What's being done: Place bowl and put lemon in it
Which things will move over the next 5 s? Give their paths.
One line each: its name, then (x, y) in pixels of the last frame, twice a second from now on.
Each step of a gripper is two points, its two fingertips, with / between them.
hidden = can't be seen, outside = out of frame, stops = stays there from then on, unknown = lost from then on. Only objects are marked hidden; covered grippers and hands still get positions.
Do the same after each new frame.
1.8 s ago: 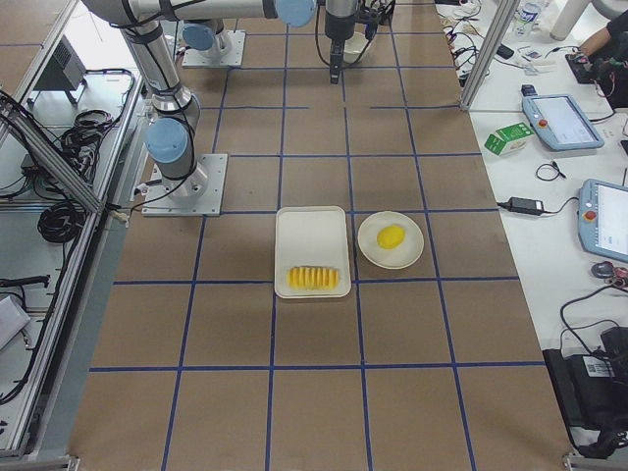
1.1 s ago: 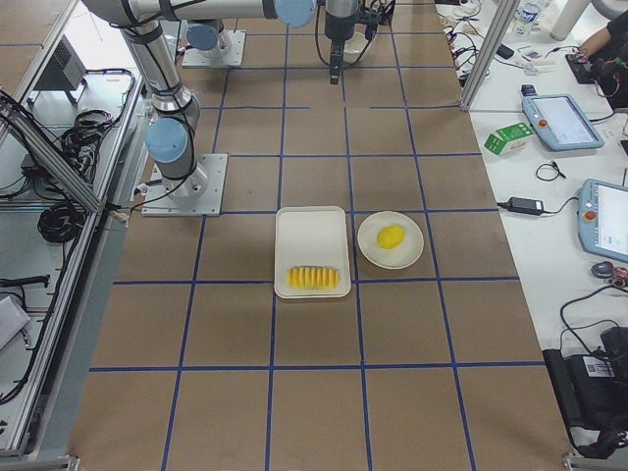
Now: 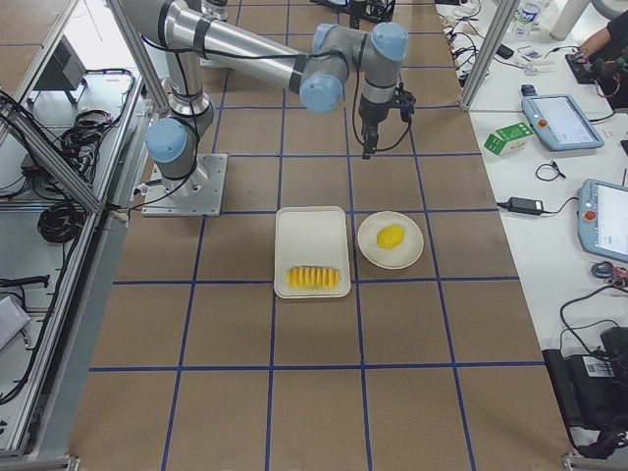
yellow lemon: (391, 236) (391, 236) (391, 236) (391, 235) (391, 234) (384, 204) (373, 155) (363, 106) (357, 84) (354, 86) (351, 90)
white bowl: hidden hidden (354, 54) (352, 68) (350, 85) (349, 93) stops
right gripper: (366, 159)/(365, 149) (379, 197)/(375, 186) (393, 235)/(385, 222) (395, 242)/(387, 229) (395, 242)/(387, 229) (387, 212)/(382, 199) (375, 162)/(372, 151) (362, 112)/(361, 102) (355, 90)/(355, 80) (352, 92)/(352, 83) (350, 97)/(350, 87)
left gripper: outside outside (353, 46)/(353, 42) (351, 60)/(351, 56) (348, 77)/(348, 73) outside outside outside outside outside outside

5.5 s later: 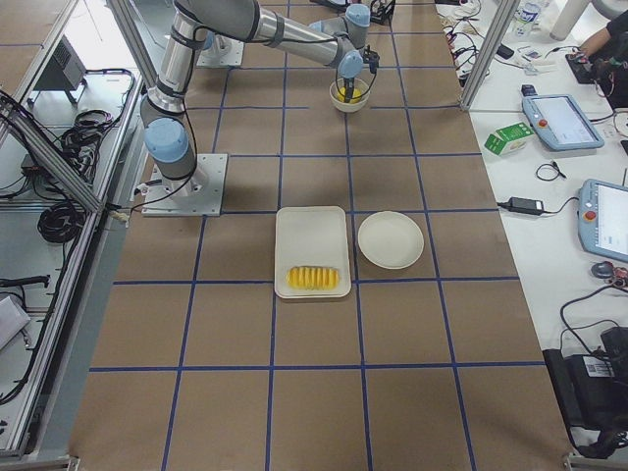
right gripper: (348, 101)/(348, 92) (351, 98)/(351, 89) (353, 95)/(353, 86) (347, 89)/(347, 80) (342, 84)/(342, 76) stops

